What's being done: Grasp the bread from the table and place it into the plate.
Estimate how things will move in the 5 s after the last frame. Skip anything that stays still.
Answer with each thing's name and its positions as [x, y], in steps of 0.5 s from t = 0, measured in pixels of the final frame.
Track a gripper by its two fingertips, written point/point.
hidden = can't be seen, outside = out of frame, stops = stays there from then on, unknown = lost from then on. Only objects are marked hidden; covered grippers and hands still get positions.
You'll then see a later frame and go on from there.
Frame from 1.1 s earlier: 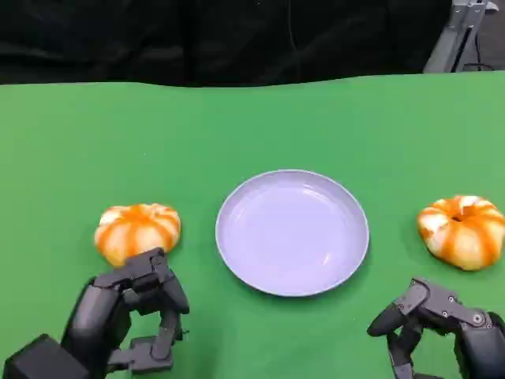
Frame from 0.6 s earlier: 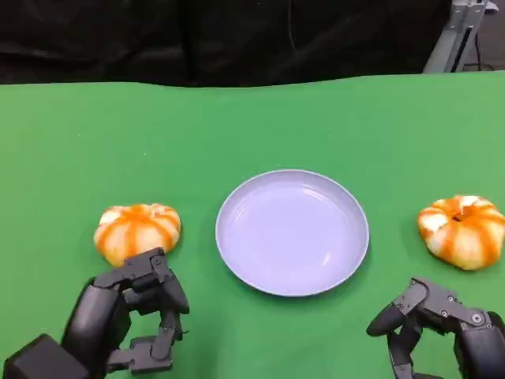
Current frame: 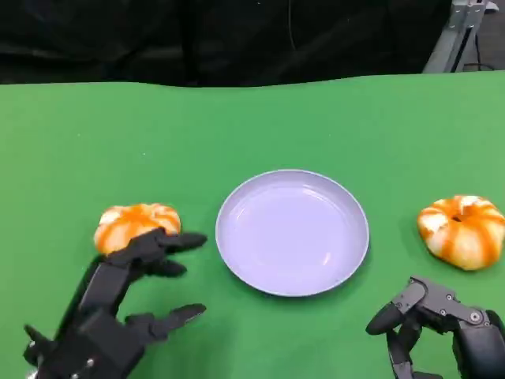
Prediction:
orange-striped bread roll: [137, 235] [137, 235] [137, 235] [141, 235] [154, 231] [176, 211] [220, 201] [269, 216] [287, 236] stops
left gripper: [204, 308]/[206, 238] [187, 297]/[191, 208] [164, 281]/[174, 201] [158, 267]/[168, 208] [169, 251]/[181, 213] [189, 229]/[203, 194] [235, 220]/[249, 185] [275, 237]/[302, 191] [284, 257]/[321, 183] [277, 260]/[297, 170] [232, 270]/[246, 211]

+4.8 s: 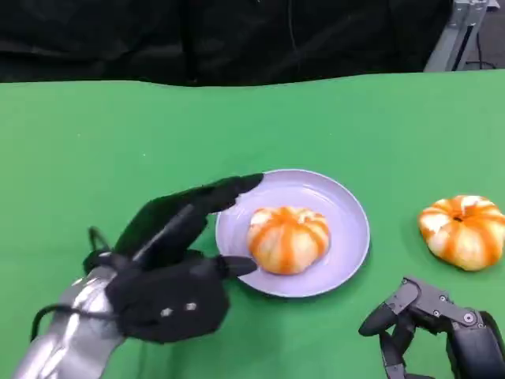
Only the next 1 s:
left gripper: [256, 265]/[263, 176] [196, 276]/[222, 265] [177, 302]/[202, 306]

